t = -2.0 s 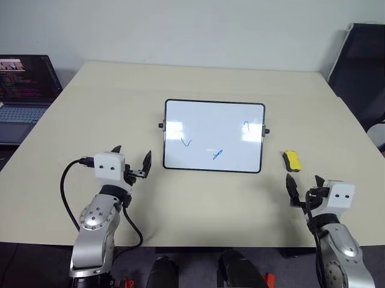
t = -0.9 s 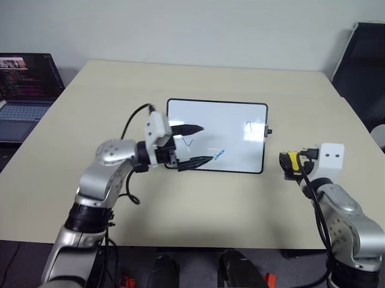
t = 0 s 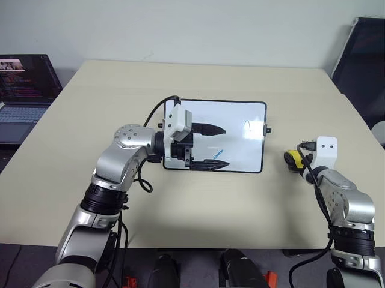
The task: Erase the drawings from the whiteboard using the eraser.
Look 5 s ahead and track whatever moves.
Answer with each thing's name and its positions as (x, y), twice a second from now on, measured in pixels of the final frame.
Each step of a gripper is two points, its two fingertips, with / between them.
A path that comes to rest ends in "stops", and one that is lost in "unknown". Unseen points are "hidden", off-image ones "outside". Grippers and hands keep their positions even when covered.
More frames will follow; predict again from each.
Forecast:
yellow and black eraser: (293, 161) (295, 160) (295, 159) (273, 135) (253, 122) (251, 131) (252, 122) (253, 141) (245, 159) (237, 169) (231, 165)
left gripper: (226, 132)/(230, 164) (222, 135)/(226, 167) (205, 136)/(214, 163) (203, 126)/(217, 149) (204, 126)/(218, 150) (199, 131)/(212, 153) (194, 133)/(208, 155) (187, 136)/(201, 157) (171, 151)/(184, 173) (162, 160)/(174, 183) (166, 161)/(177, 184)
right gripper: (285, 154)/(308, 156) (287, 155)/(302, 155) (286, 155)/(300, 153) (261, 131)/(277, 128) (242, 122)/(258, 116) (242, 131)/(256, 125) (243, 122)/(257, 116) (244, 142)/(257, 134) (234, 160)/(245, 149) (225, 171)/(234, 158) (220, 167)/(228, 154)

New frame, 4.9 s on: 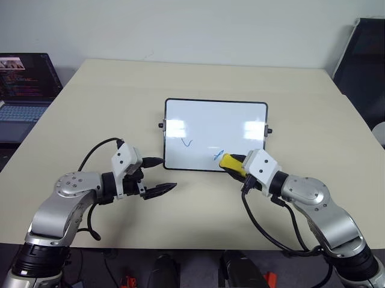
yellow and black eraser: (233, 165) (224, 164) (226, 170) (217, 166) (229, 153) (230, 155) (231, 156) (224, 157) (221, 163) (217, 164) (196, 141)
left gripper: (165, 161)/(177, 184) (168, 160)/(179, 185) (174, 160)/(183, 185) (171, 162)/(181, 186) (171, 162)/(180, 186) (171, 165)/(180, 189) (172, 166)/(180, 191) (157, 159)/(170, 180) (148, 155)/(164, 174) stops
right gripper: (221, 167)/(230, 154) (214, 167)/(221, 154) (215, 173)/(224, 160) (208, 171)/(213, 158) (220, 158)/(226, 146) (221, 159)/(226, 147) (221, 160)/(227, 148) (212, 160)/(221, 147) (209, 166)/(217, 153) (205, 168)/(213, 154) (187, 145)/(193, 133)

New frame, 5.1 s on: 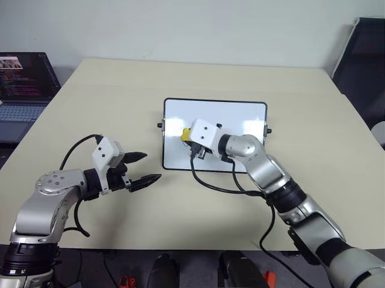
yellow and black eraser: (192, 137) (192, 144) (188, 146) (191, 147) (195, 144) (201, 145) (204, 142) (224, 146) (258, 156) (292, 166) (301, 169)
left gripper: (147, 155)/(162, 175) (150, 154)/(164, 174) (150, 156)/(164, 175) (151, 156)/(164, 176) (153, 154)/(166, 175) (156, 150)/(168, 171) (158, 146)/(171, 167) (178, 145)/(188, 168) (211, 150)/(214, 176) (243, 154)/(240, 184) (258, 157)/(252, 189)
right gripper: (183, 142)/(190, 130) (183, 150)/(186, 137) (180, 152)/(183, 139) (183, 153)/(185, 141) (187, 150)/(190, 137) (193, 150)/(195, 137) (196, 147)/(199, 134) (215, 149)/(221, 138) (249, 155)/(259, 149) (283, 162)/(296, 160) (290, 163)/(308, 162)

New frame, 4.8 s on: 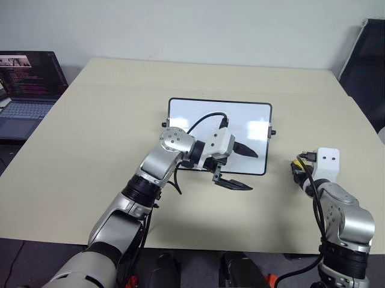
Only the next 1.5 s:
left gripper: (258, 157)/(253, 189) (257, 158)/(252, 189) (218, 133)/(228, 158) (144, 147)/(169, 156)
right gripper: (292, 164)/(306, 163) (288, 161)/(312, 162) (273, 159)/(299, 154) (276, 174)/(303, 169)

